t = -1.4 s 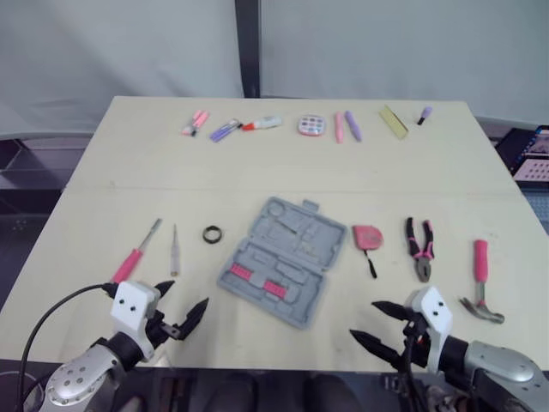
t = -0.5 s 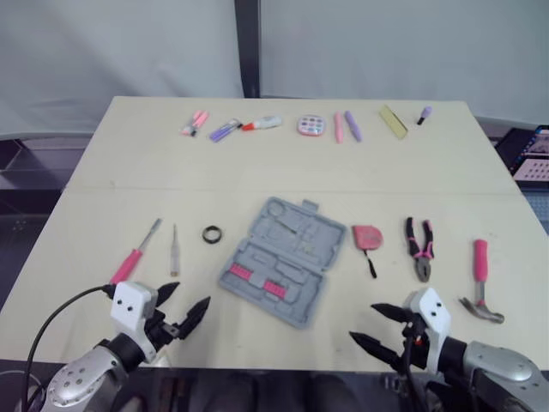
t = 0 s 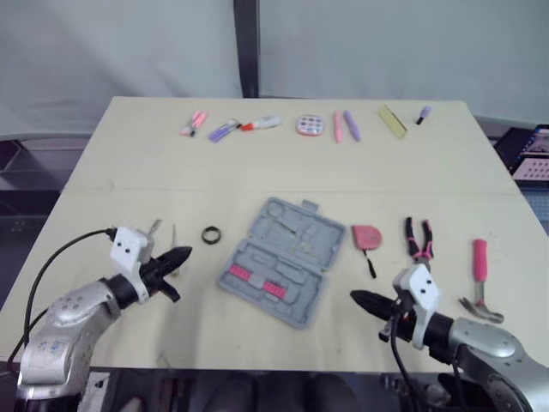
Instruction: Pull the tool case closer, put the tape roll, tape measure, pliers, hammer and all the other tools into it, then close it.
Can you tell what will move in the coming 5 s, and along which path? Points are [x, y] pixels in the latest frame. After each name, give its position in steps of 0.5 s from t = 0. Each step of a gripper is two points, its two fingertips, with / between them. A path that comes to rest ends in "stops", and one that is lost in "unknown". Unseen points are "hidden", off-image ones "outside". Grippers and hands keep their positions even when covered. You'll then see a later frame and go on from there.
gray tool case: [283, 262] [281, 261] [278, 261] [276, 261] [276, 265] [276, 268] [277, 277] [277, 291] [278, 302] [279, 310] [279, 315]
left gripper: [190, 247]/[192, 250] [206, 242]/[207, 245] [221, 237]/[222, 239] [237, 232]/[238, 234] [239, 238]/[240, 240] [241, 244]/[242, 246] [240, 258]/[241, 261] [236, 278]/[237, 280] [233, 294]/[234, 297] [233, 303]/[233, 306] [232, 309]/[232, 311]
right gripper: [351, 292]/[350, 294] [345, 285]/[344, 288] [339, 278]/[339, 281] [334, 271]/[333, 274] [328, 272]/[327, 275] [322, 273]/[321, 276] [320, 279]/[320, 282] [320, 289]/[320, 291] [321, 297]/[321, 299] [322, 303]/[322, 306] [322, 307]/[322, 310]

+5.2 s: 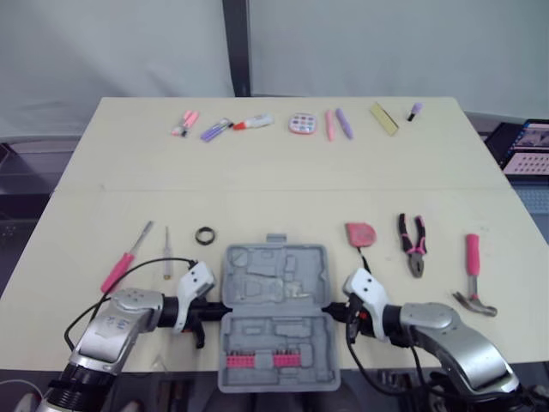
left gripper: [232, 309]/[232, 311] [231, 309]/[231, 311] [231, 309]/[231, 311] [219, 308]/[221, 313] [198, 305]/[206, 316] [178, 303]/[190, 319] [152, 318]/[176, 348] [153, 300]/[178, 324] [162, 271]/[182, 301] [179, 239]/[190, 273] [198, 227]/[206, 258]
right gripper: [322, 308]/[322, 311] [321, 307]/[321, 310] [320, 307]/[320, 309] [330, 305]/[328, 310] [347, 302]/[341, 313] [364, 298]/[354, 315] [378, 305]/[361, 335] [377, 287]/[359, 321] [371, 273]/[353, 313] [366, 270]/[348, 309] [367, 269]/[349, 306]

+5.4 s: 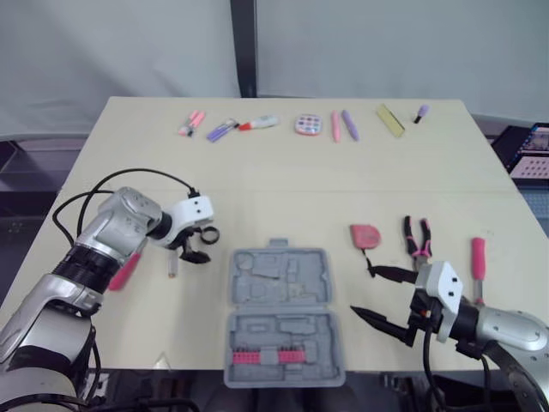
black tape roll: [209, 235] [209, 235] [209, 235] [208, 238] [207, 239] [217, 236] [233, 251] [240, 257] [227, 260] [229, 260] [242, 255]
left gripper: [202, 230]/[210, 260] [213, 229]/[218, 258] [215, 231]/[220, 260] [213, 236]/[217, 255] [211, 241]/[212, 247] [220, 239]/[224, 245] [236, 254]/[239, 261] [243, 260]/[244, 266] [229, 264]/[231, 270] [232, 265]/[233, 271] [244, 258]/[245, 264]
right gripper: [368, 269]/[350, 306] [368, 269]/[349, 306] [367, 269]/[349, 307] [366, 269]/[348, 307] [368, 267]/[349, 305] [373, 267]/[355, 306] [372, 278]/[354, 317] [366, 283]/[348, 322] [354, 283]/[335, 324] [352, 285]/[333, 326] [357, 284]/[337, 324]

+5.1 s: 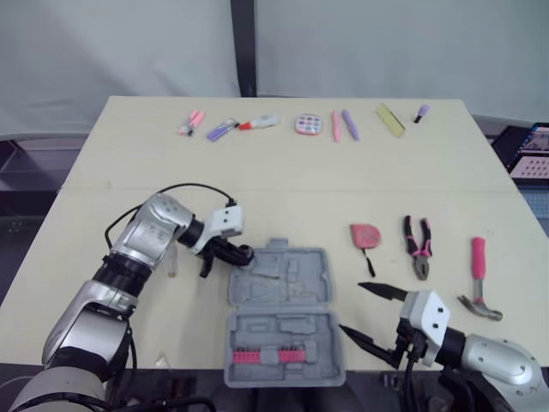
left gripper: [247, 257]/[248, 263] [247, 261]/[248, 267] [247, 261]/[247, 267] [250, 244]/[251, 270] [243, 248]/[246, 266] [248, 254]/[248, 262] [253, 255]/[252, 262] [252, 254]/[253, 265] [252, 254]/[253, 267] [252, 254]/[252, 269] [243, 257]/[244, 271]
right gripper: [358, 283]/[338, 324] [359, 288]/[340, 328] [359, 286]/[341, 326] [359, 283]/[340, 324] [359, 281]/[339, 322] [360, 282]/[341, 323] [363, 282]/[344, 322] [369, 280]/[349, 320] stops

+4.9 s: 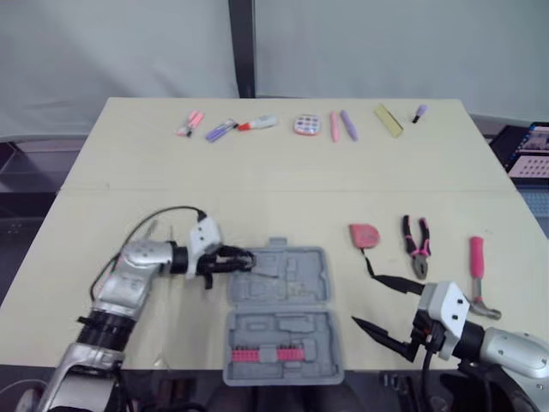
pink tape measure: [365, 238] [367, 238] [368, 239] [368, 239] [365, 238] [361, 237] [359, 237] [357, 236] [356, 238] [357, 256] [357, 280]
left gripper: [249, 252]/[248, 265] [221, 273]/[228, 293] [194, 294]/[209, 321] [178, 306]/[197, 339] [203, 283]/[219, 320] [229, 259]/[241, 301] [228, 261]/[240, 302] [227, 263]/[240, 303] [226, 265]/[239, 305] [227, 266]/[239, 308] [229, 271]/[238, 312]
right gripper: [371, 276]/[351, 316] [376, 284]/[357, 322] [381, 292]/[362, 329] [384, 296]/[366, 328] [377, 282]/[363, 299] [371, 268]/[360, 270] [367, 261]/[358, 264] [363, 254]/[356, 257] [360, 252]/[356, 255] [361, 271]/[357, 273] [359, 297]/[356, 299]

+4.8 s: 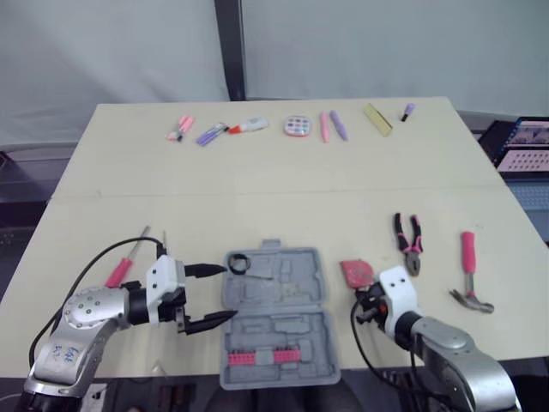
pink tape measure: [357, 275] [356, 288] [356, 299] [355, 304] stops
left gripper: [228, 270]/[238, 311] [231, 272]/[240, 314] [235, 275]/[243, 318] [237, 277]/[246, 321] [239, 278]/[247, 323] [241, 280]/[249, 325] [240, 286]/[244, 337] [233, 285]/[241, 337] stops
right gripper: [360, 291]/[357, 294] [358, 305]/[355, 308] [357, 317]/[353, 320] [357, 322]/[350, 326] [370, 327]/[352, 338] [392, 328]/[364, 353] [383, 304]/[377, 344] [364, 284]/[368, 323] [361, 285]/[364, 323] [358, 284]/[360, 322] [356, 287]/[360, 320]

